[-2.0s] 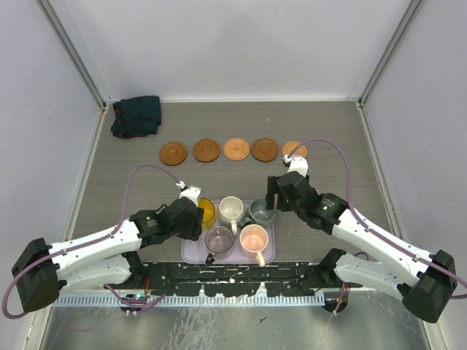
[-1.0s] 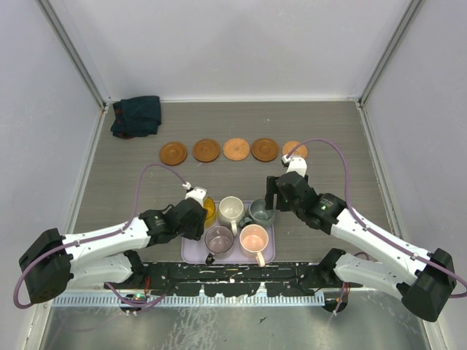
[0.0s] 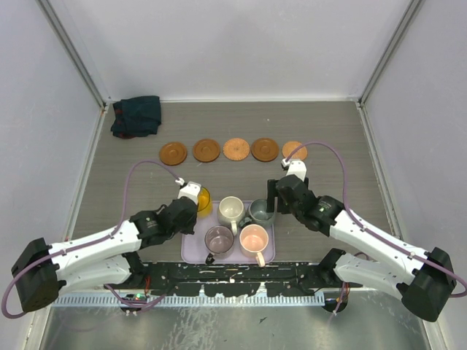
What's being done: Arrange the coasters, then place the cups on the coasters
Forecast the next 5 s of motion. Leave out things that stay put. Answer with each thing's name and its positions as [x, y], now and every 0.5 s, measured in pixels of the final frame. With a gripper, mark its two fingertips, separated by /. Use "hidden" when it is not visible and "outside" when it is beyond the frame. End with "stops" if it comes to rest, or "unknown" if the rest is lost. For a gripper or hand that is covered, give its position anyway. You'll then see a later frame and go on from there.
yellow cup: [201, 202] [189, 175] [172, 150] [170, 144] [172, 143] [173, 143] [173, 144] stops
robot's left gripper: [191, 219]/[195, 220] [185, 191]/[188, 192] [166, 165]/[169, 164] [170, 160]/[173, 160] [168, 159]/[172, 159] [170, 158]/[173, 158] [170, 160]/[173, 159] [169, 161]/[172, 161] [169, 161]/[172, 161] [165, 160]/[174, 160] [162, 161]/[173, 160]
robot's right gripper: [268, 201]/[289, 199] [273, 192]/[294, 192] [276, 185]/[301, 185] [275, 183]/[300, 183] [273, 182]/[298, 182] [272, 183]/[297, 183] stops

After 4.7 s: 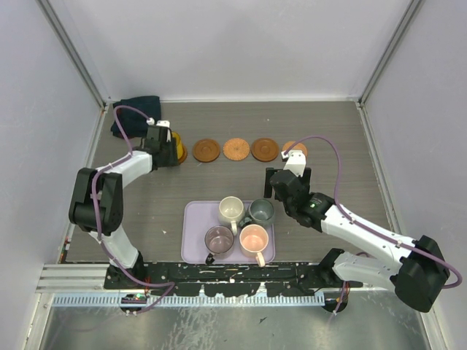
robot's left gripper: [163, 162]/[174, 161] [161, 160]/[172, 159] [159, 164]/[170, 163] [157, 165]/[172, 164] [159, 161]/[179, 159] [187, 170]/[206, 173] [201, 178]/[220, 183] [205, 176]/[224, 182] [206, 178]/[224, 184] stops
robot's right gripper: [270, 184]/[294, 183] [270, 183]/[294, 183] [268, 184]/[292, 184] [268, 186]/[292, 185] [262, 195]/[288, 192] [265, 203]/[289, 201] [259, 220]/[280, 213] [250, 245]/[270, 233] [250, 263]/[272, 249] [250, 260]/[269, 251] [255, 259]/[263, 256]

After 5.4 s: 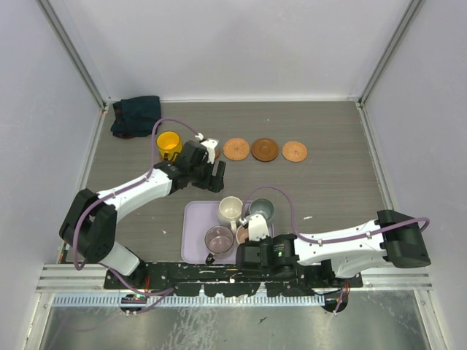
pink mug: [250, 240] [249, 240] [252, 211] [279, 168] hidden [297, 127] [299, 134] [298, 138] [298, 144] stops
robot's left gripper: [204, 180]/[223, 186] [204, 181]/[223, 187] [203, 180]/[222, 186] [201, 180]/[220, 186] [197, 180]/[218, 186] [187, 180]/[208, 186] stops
robot's right gripper: [256, 259]/[260, 257] [258, 260]/[262, 258] [259, 230]/[263, 228] [281, 189]/[285, 188] [290, 148]/[294, 148] [298, 142]/[302, 142] [297, 152]/[301, 152] [297, 154]/[300, 154] [296, 160]/[300, 160] stops

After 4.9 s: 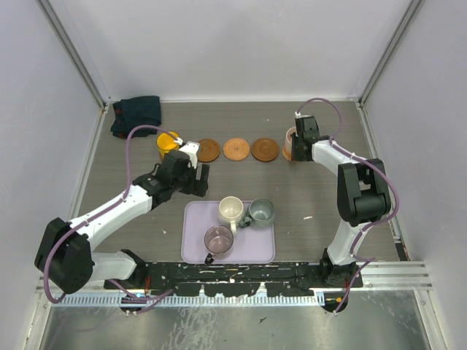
robot's left gripper: [185, 181]/[207, 186] [185, 181]/[207, 186] [185, 181]/[207, 186] [186, 181]/[207, 186] [185, 181]/[208, 186] [185, 188]/[208, 194] [188, 191]/[209, 196] [186, 195]/[208, 199] stops
robot's right gripper: [295, 158]/[299, 158] [296, 158]/[299, 158] [296, 159]/[300, 159] [295, 161]/[304, 161] [289, 158]/[308, 158] [266, 178]/[287, 176] [246, 202]/[267, 197] [243, 207]/[264, 201] [243, 218]/[264, 212] [241, 209]/[262, 204] [243, 209]/[264, 205]

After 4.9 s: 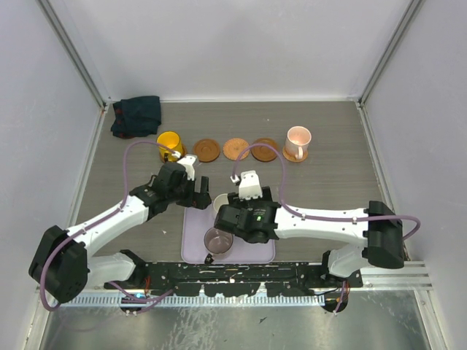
robot's right gripper: [244, 207]/[265, 204] [244, 213]/[264, 209] [250, 225]/[269, 221] [251, 228]/[272, 224] [251, 223]/[272, 220] [251, 227]/[271, 225] [252, 228]/[267, 226] [255, 229]/[268, 228] [255, 227]/[263, 227] stops

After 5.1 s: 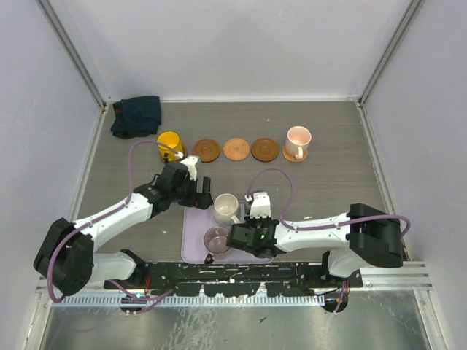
grey-green mug: [257, 209] [259, 207] [260, 207] [260, 209] [260, 209] [259, 208] [260, 203] [262, 190] [259, 199] [257, 206] [257, 207]
robot's right gripper: [257, 225]/[262, 224] [261, 211]/[266, 210] [260, 221]/[265, 220] [257, 232]/[270, 230] [256, 229]/[267, 228] [260, 227]/[265, 227] [259, 221]/[264, 221] [262, 198]/[267, 198] [259, 211]/[264, 210] [253, 230]/[265, 227] [246, 225]/[260, 222]

